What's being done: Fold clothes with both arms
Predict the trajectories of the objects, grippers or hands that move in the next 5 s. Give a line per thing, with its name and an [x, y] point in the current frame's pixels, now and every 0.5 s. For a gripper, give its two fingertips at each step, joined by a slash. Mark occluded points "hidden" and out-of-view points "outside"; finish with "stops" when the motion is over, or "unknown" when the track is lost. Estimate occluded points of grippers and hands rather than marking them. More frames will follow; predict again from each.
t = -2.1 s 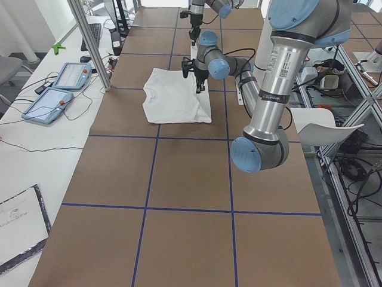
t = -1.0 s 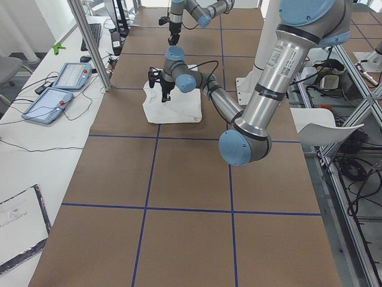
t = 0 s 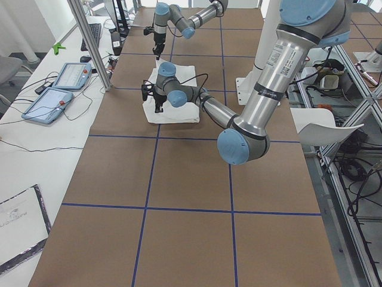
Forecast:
robot's left gripper: [157, 112]/[157, 112] [151, 115]/[151, 114] [149, 117]/[149, 117] [148, 117]/[148, 117] [148, 118]/[148, 117] [148, 121]/[147, 111] [148, 118]/[146, 105] stops
robot's right gripper: [158, 60]/[159, 60] [154, 62]/[154, 61] [151, 63]/[152, 63] [151, 64]/[152, 64] [151, 64]/[152, 64] [151, 65]/[154, 61] [164, 62]/[169, 58] [179, 67]/[182, 62] [184, 71]/[187, 66] [186, 71]/[188, 68] [191, 68]/[191, 68]

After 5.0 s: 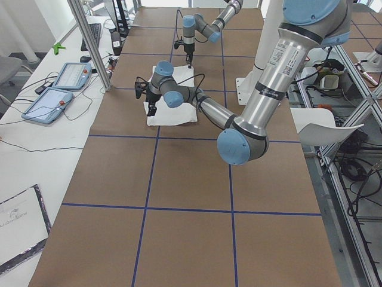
white shirt: [171, 96] [185, 87] [198, 78] [209, 72] [211, 72] [213, 71] [215, 71] [215, 71] [215, 71] [212, 73] [207, 75]
robot's left gripper: [149, 116]/[147, 103] [148, 115]/[147, 101] [148, 113]/[147, 100] [149, 112]/[148, 99] [158, 109]/[157, 96] [189, 99]/[187, 86] [214, 96]/[209, 85] [213, 97]/[208, 88] [210, 98]/[207, 90] [207, 97]/[206, 94] [201, 94]/[201, 93]
robot's right gripper: [190, 68]/[190, 68] [202, 59]/[202, 59] [227, 49]/[227, 49] [248, 52]/[248, 51] [243, 55]/[241, 52] [224, 52]/[222, 48] [213, 48]/[212, 44] [210, 48]/[209, 43] stops

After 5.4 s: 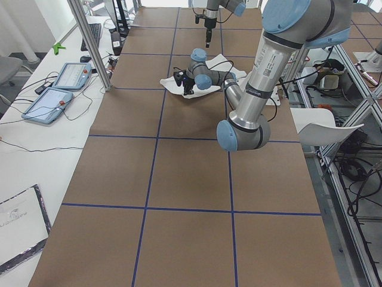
white shirt: [204, 77] [193, 80] [185, 82] [182, 84] [179, 85] stops
robot's left gripper: [185, 95]/[185, 94] [164, 96]/[164, 95] [149, 95]/[149, 94] [143, 93]/[143, 93] [139, 93]/[139, 84] [145, 93]/[146, 81] [162, 94]/[162, 82] [170, 94]/[170, 81] [175, 93]/[174, 81] stops
robot's right gripper: [208, 48]/[208, 43] [206, 49]/[206, 44] [205, 49]/[205, 44] [204, 49]/[205, 44] [204, 50]/[204, 45] [203, 57]/[202, 51] [202, 69]/[200, 60] [207, 75]/[204, 66] [210, 77]/[206, 68] [210, 76]/[206, 67] [209, 74]/[205, 65]

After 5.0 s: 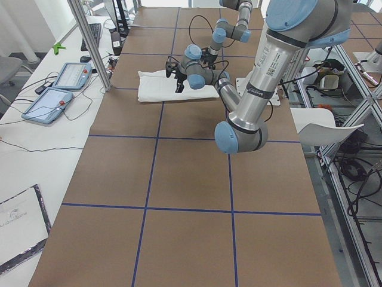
robot's left gripper: [176, 92]/[176, 79] [177, 88]/[176, 75] [177, 85]/[176, 72] [177, 85]/[176, 72] [186, 94]/[184, 81] [212, 97]/[208, 86] [218, 98]/[214, 88] [217, 97]/[213, 88] [216, 95]/[214, 92] [215, 93]/[214, 93] [216, 92]/[215, 91]
robot's right gripper: [209, 74]/[205, 65] [206, 66]/[202, 57] [204, 57]/[201, 49] [195, 62]/[191, 53] [197, 61]/[193, 53] [199, 60]/[195, 53] [198, 59]/[195, 52] [198, 59]/[195, 52] [198, 59]/[195, 52] [199, 61]/[197, 53] [205, 66]/[208, 60]

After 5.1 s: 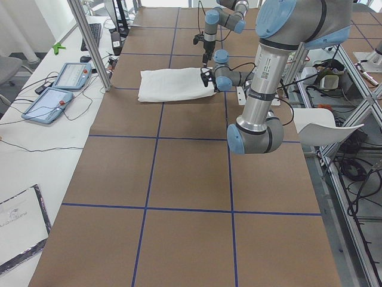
white shirt: [178, 84] [178, 84] [178, 84] [178, 84] [179, 84] [182, 85] [185, 85] [190, 86] [201, 89] [200, 90] [197, 90]
robot's left gripper: [216, 91]/[215, 91] [216, 91]/[216, 91] [216, 91]/[216, 91] [216, 91]/[216, 91] [216, 91]/[216, 91] [216, 91]/[216, 91] [217, 88]/[217, 88] [228, 82]/[228, 82] [239, 79]/[239, 79] [232, 80]/[232, 79] [209, 80]/[209, 79]
robot's right gripper: [206, 68]/[210, 61] [210, 73]/[217, 67] [212, 77]/[218, 71] [212, 79]/[219, 73] [213, 78]/[216, 74] [214, 75]/[214, 75] [215, 72]/[216, 71] [223, 67]/[223, 67] [231, 63]/[231, 63] [219, 66]/[219, 65] [206, 64]/[207, 64]

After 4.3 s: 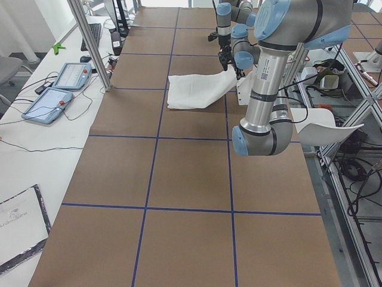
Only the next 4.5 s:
white shirt: [201, 89] [198, 90] [195, 91] [192, 91] [189, 93] [186, 94] [184, 95] [182, 97] stops
robot's left gripper: [238, 79]/[238, 79] [219, 80]/[219, 79] [199, 81]/[199, 81] [192, 84]/[191, 83] [182, 87]/[182, 87] [177, 91]/[176, 91] [173, 92]/[173, 92] [170, 94]/[170, 93] [170, 95]/[169, 91] [167, 97]/[163, 86]
robot's right gripper: [225, 65]/[225, 65] [211, 64]/[212, 64] [200, 66]/[200, 66] [191, 66]/[192, 66] [186, 72]/[187, 71] [182, 74]/[183, 74] [179, 75]/[179, 75] [177, 75]/[178, 75] [177, 75]/[178, 74] [171, 74]/[180, 70]

